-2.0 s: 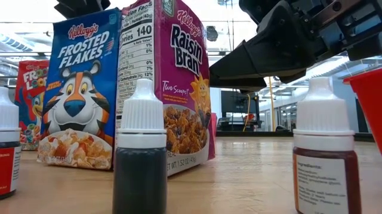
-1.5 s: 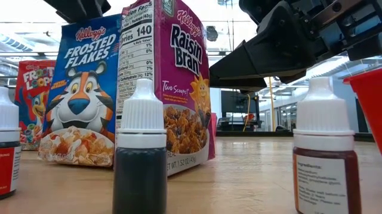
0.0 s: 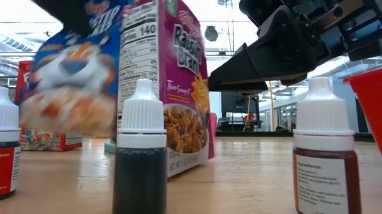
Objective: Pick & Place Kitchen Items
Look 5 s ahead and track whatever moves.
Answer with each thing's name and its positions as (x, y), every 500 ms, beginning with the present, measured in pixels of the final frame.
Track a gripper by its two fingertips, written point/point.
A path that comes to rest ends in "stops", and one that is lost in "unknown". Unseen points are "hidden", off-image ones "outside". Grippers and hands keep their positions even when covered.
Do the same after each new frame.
robot's left gripper: (104, 22)/(103, 21) outside outside outside (157, 14)/(158, 13) (165, 48)/(166, 48) (172, 76)/(173, 76) (179, 90)/(179, 89) (180, 96)/(182, 96) (181, 105)/(186, 104) (180, 93)/(186, 92)
robot's right gripper: (217, 70)/(210, 78) (220, 79)/(213, 86) (216, 83)/(211, 89) (217, 84)/(211, 90) (217, 85)/(211, 91) (213, 87)/(208, 92) (213, 94)/(208, 97) (214, 99)/(209, 102) (214, 102)/(210, 105) (215, 103)/(211, 106) (217, 107)/(212, 109)

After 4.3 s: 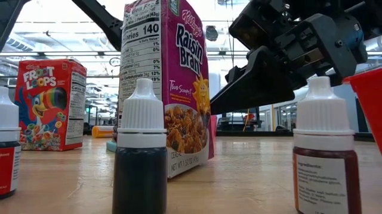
robot's left gripper: (181, 104)/(184, 103) (180, 102)/(186, 101) (175, 80)/(181, 77) (176, 36)/(178, 25) outside outside outside outside outside (137, 31)/outside (155, 38)/outside
robot's right gripper: (215, 103)/(210, 105) (216, 105)/(212, 108) (217, 108)/(212, 110) (218, 109)/(213, 111) (219, 111)/(214, 113) (219, 111)/(214, 113) (219, 107)/(214, 110) (219, 106)/(214, 108) (221, 93)/(213, 98) (232, 56)/(215, 71) (220, 28)/(200, 54)

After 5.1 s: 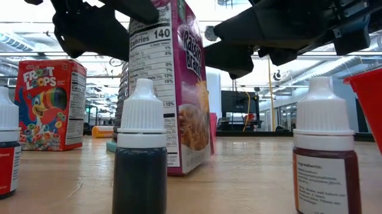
purple Raisin Bran box: (168, 86) (166, 81) (164, 76) (156, 83) (144, 86) hidden hidden hidden (219, 4) (216, 31) (212, 60)
robot's left gripper: (158, 38)/outside (165, 34)/outside (166, 33)/outside (176, 50)/(183, 1) (165, 46)/(171, 2) outside outside outside outside outside outside
robot's right gripper: (219, 24)/(200, 51) (198, 58)/(188, 73) (196, 30)/(183, 54) (181, 51)/(171, 69) (176, 63)/(176, 65) (202, 26)/(201, 26) outside outside outside (225, 26)/(225, 26) (217, 59)/(218, 59)

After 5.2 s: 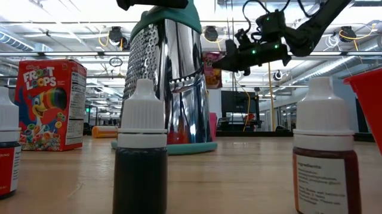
purple Raisin Bran box: (209, 70) (208, 73) (204, 84) (203, 98) (202, 100) (202, 101) (201, 105) (200, 109) hidden hidden hidden
robot's right gripper: (216, 65)/(216, 66) (217, 68)/(217, 68) (215, 82)/(215, 82) (213, 95)/(213, 95) (212, 94)/(213, 94) (212, 95)/(212, 95) (210, 93)/(213, 95) (210, 97)/(213, 98) (211, 103)/(214, 104) (207, 102)/(209, 102) (213, 92)/(215, 93)

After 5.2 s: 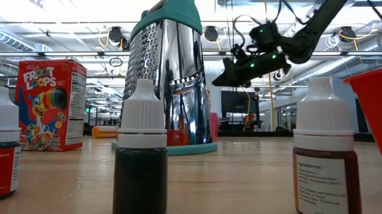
orange pill bottle: (107, 132) (107, 132) (107, 132) (107, 132) (107, 132) (107, 132) (108, 131) hidden hidden hidden (197, 10)
robot's left gripper: outside (135, 12)/(146, 8) (127, 65)/(136, 65) (120, 108)/(128, 110) (115, 120)/(123, 122) (106, 137)/(114, 139) (110, 137)/(113, 137) (126, 93)/(129, 92) (149, 34)/(151, 29) (179, 9)/(180, 2) (205, 9)/(207, 1)
robot's right gripper: (216, 83)/(218, 84) (221, 57)/(222, 58) (220, 35)/(220, 37) (220, 28)/(220, 31) (220, 29)/(220, 31) (220, 30)/(220, 32) (220, 30)/(220, 32) (220, 31)/(220, 34) (219, 24)/(219, 27) (220, 4)/(220, 10) outside/(220, 5)

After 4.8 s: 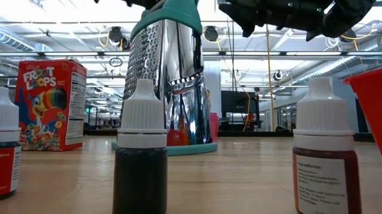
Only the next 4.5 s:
orange pill bottle: (189, 7) (209, 13) (216, 17) (215, 16) (218, 16) (232, 12) (245, 7) (254, 4) hidden hidden
robot's left gripper: (196, 6)/outside (216, 13)/(218, 6) (224, 12)/(227, 5) (223, 11)/(226, 4) (223, 16)/(226, 9) (223, 9)/(226, 1) (216, 4)/outside (210, 6)/outside stops
robot's right gripper: outside/(220, 7) outside/(218, 9) outside/(219, 8) outside/(210, 9) (207, 1)/(206, 8) outside/(213, 4) outside/(219, 4) outside outside outside

